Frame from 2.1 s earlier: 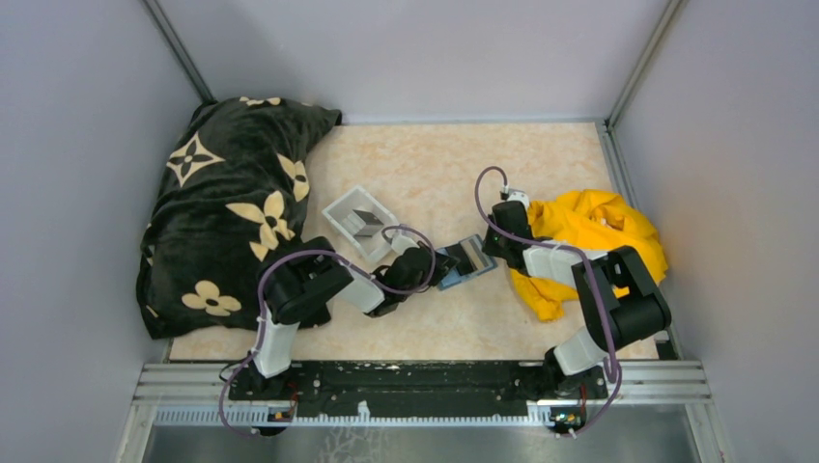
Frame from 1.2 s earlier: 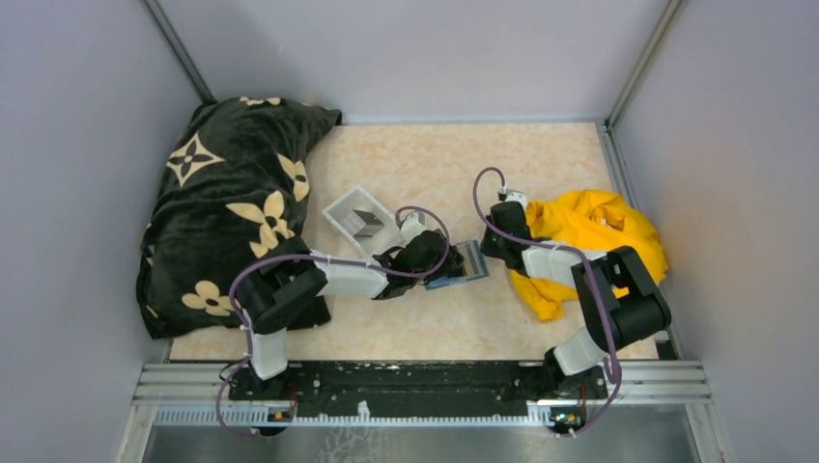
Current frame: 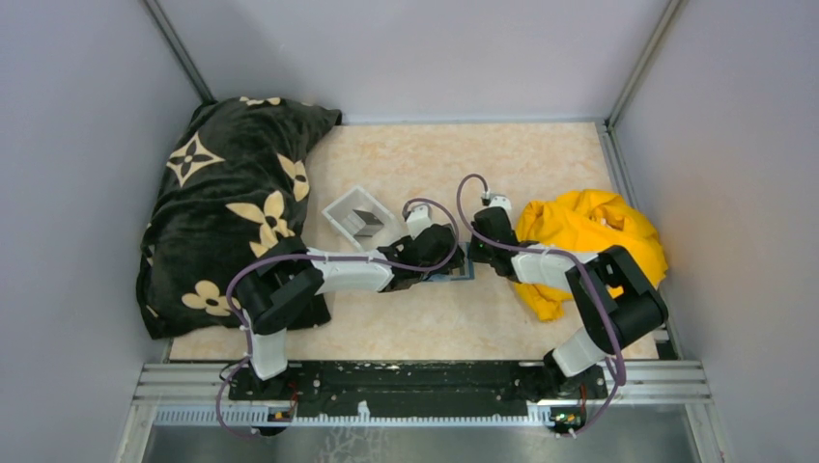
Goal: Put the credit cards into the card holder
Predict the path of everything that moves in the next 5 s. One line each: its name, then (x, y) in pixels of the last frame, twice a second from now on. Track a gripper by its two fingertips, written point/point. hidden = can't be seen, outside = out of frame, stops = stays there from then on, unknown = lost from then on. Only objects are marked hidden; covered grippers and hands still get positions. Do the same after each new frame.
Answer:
blue card holder: (442, 262) (433, 261) (422, 261) (415, 263) (414, 265) (412, 267) (410, 270) (406, 272) (403, 275) stops
black credit card: (447, 260) (444, 259) (439, 258) hidden hidden hidden hidden hidden (406, 265) stops
robot's left gripper: (433, 262)/(459, 255) (428, 261)/(455, 253) (411, 263)/(440, 253) (406, 265)/(436, 256) (406, 266)/(435, 258) (404, 271)/(429, 263) (404, 270)/(429, 259) (400, 272)/(424, 256) (394, 278)/(417, 258) (393, 280)/(415, 260) (390, 284)/(410, 264)
robot's right gripper: (469, 249)/(471, 249) (466, 248)/(468, 248) (464, 246)/(466, 246) (462, 246)/(463, 246) (450, 254)/(453, 254) (437, 261)/(445, 260) (431, 257)/(441, 255) (427, 251)/(436, 249) (421, 252)/(431, 250) stops

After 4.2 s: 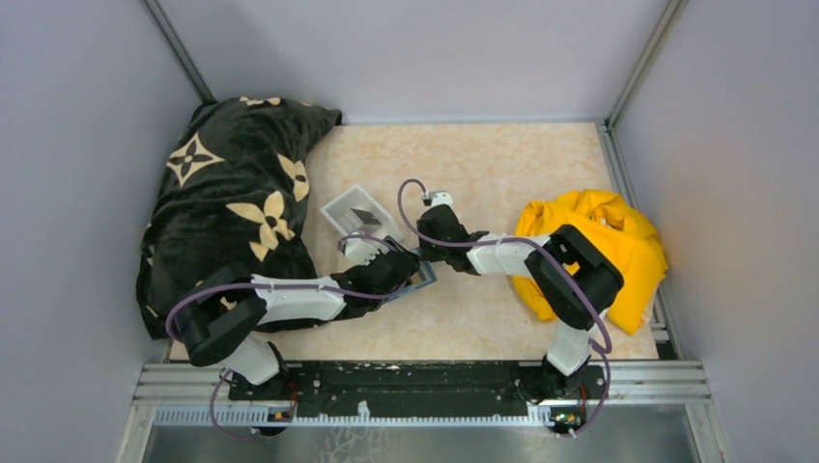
blue card holder: (402, 276) (401, 278) (400, 280) (400, 281) (407, 277) (418, 273) (420, 272) (420, 270) (418, 271) (408, 282) (406, 284)
robot's left gripper: (393, 280)/(416, 260) (391, 283)/(411, 262) (390, 284)/(409, 264) (391, 284)/(409, 265) (400, 281)/(419, 263) (411, 278)/(429, 262) (414, 277)/(432, 262) (416, 274)/(438, 257) (415, 275)/(438, 259) (402, 286)/(424, 271) (399, 288)/(406, 282)
robot's right gripper: (421, 251)/(431, 250) (422, 255)/(431, 253) (419, 255)/(428, 252) (425, 282)/(440, 279) (417, 290)/(430, 290) (443, 289)/(445, 289) (440, 270)/(440, 270) (432, 269)/(432, 269) stops

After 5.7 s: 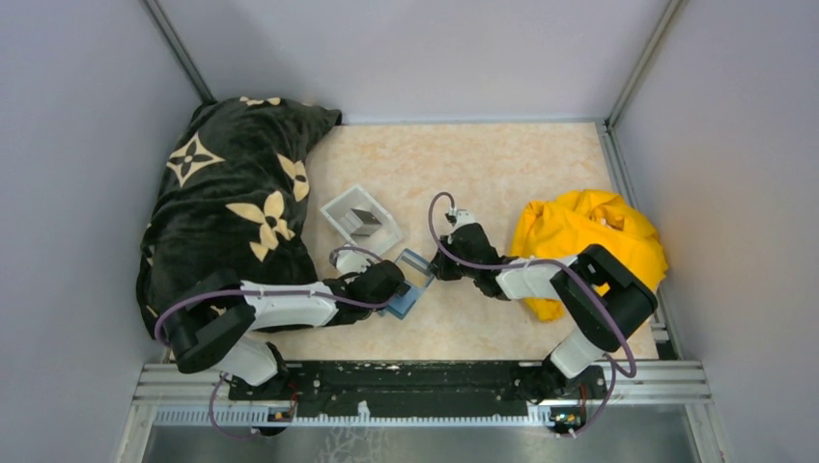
blue card holder: (406, 284) (404, 284) (411, 272) (419, 266) (424, 272) (425, 273) (425, 275) (426, 272) (433, 265) stops
black credit card: (398, 284) (395, 282) (402, 267) (413, 256) (422, 255) (407, 267) (393, 305) (392, 295) (396, 277) (390, 265) (408, 268)
robot's left gripper: (393, 285)/(393, 285) (390, 286)/(390, 286) (407, 271)/(407, 271) (420, 260)/(420, 260) (426, 256)/(426, 256) (414, 287)/(414, 287) (393, 313)/(393, 313) (393, 297)/(393, 297) (399, 277)/(399, 277) (392, 266)/(392, 266) (409, 269)/(409, 269)
robot's right gripper: (430, 266)/(430, 266) (433, 265)/(433, 265) (450, 262)/(450, 262) (458, 259)/(458, 259) (461, 256)/(461, 256) (443, 241)/(443, 241) (432, 237)/(432, 237) (433, 243)/(433, 243) (441, 231)/(443, 230) (450, 237)/(455, 236) (455, 242)/(460, 242)

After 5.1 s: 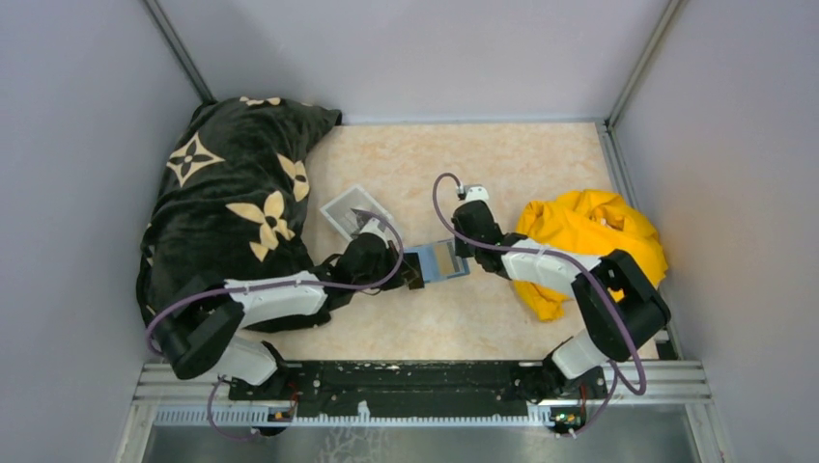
black credit card: (413, 270) (426, 269) (428, 263) (426, 260) (427, 260) (429, 259) (430, 257) stops
robot's left gripper: (417, 273)/(417, 273) (431, 272)/(431, 272) (432, 262)/(432, 262) (431, 261)/(431, 261) (430, 263)/(430, 263) (433, 261)/(433, 261) (435, 258)/(435, 258) (436, 259)/(436, 259) (437, 261)/(437, 261) stops

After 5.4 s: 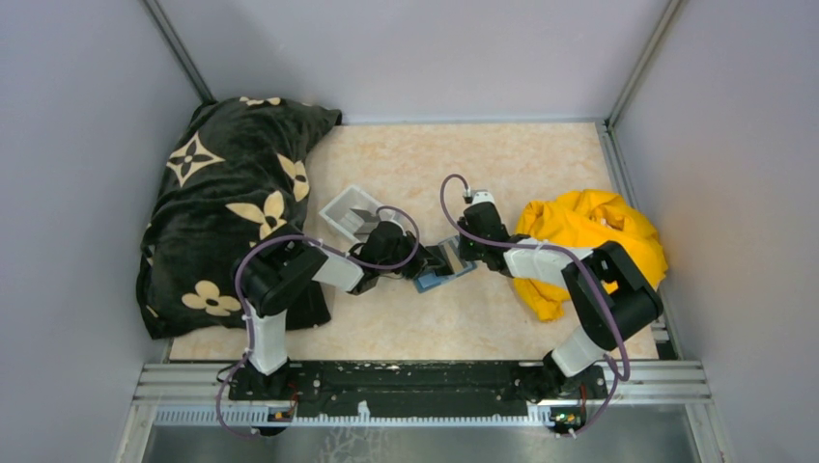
blue card holder: (442, 263) (439, 265) (433, 266) (427, 267) (427, 267) (428, 267) (429, 266) (430, 266) (429, 267) (425, 270) (421, 272)
black credit card: (438, 261) (438, 261) (431, 263) (425, 266) (425, 266) (425, 267) (426, 267) (426, 267) (425, 268) (419, 271) (413, 274)
robot's left gripper: (445, 265)/(445, 265) (442, 266)/(454, 258) (431, 270)/(456, 256) (428, 271)/(453, 257) (427, 272)/(449, 258) (428, 272)/(449, 258) (428, 272)/(446, 259) (431, 271)/(447, 259) (429, 272)/(444, 261) (421, 277)/(427, 273) (418, 277)/(418, 277)
robot's right gripper: (459, 248)/(463, 248) (457, 247)/(460, 247) (460, 246)/(463, 246) (456, 250)/(459, 250) (453, 255)/(461, 255) (451, 261)/(459, 261) (452, 255)/(460, 255) (458, 257)/(465, 257) (459, 257)/(466, 257) (451, 263)/(456, 262) (441, 260)/(446, 259)

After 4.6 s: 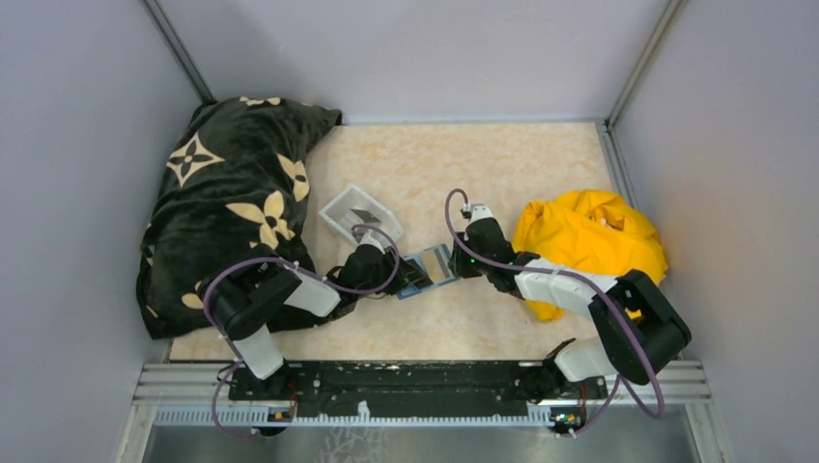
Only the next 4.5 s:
robot's left gripper: (420, 278)/(424, 275) (417, 277)/(417, 277) (416, 279)/(416, 279) (418, 284)/(418, 284) (425, 284)/(425, 284) (419, 286)/(421, 284) (390, 279)/(401, 271) (379, 282)/(390, 277) stops
robot's right gripper: (449, 264)/(455, 263) (438, 258)/(443, 257) (426, 259)/(434, 257) (424, 266)/(430, 264) (419, 269)/(424, 267) (420, 272)/(420, 272) (424, 264)/(424, 264) (433, 259)/(433, 259) stops

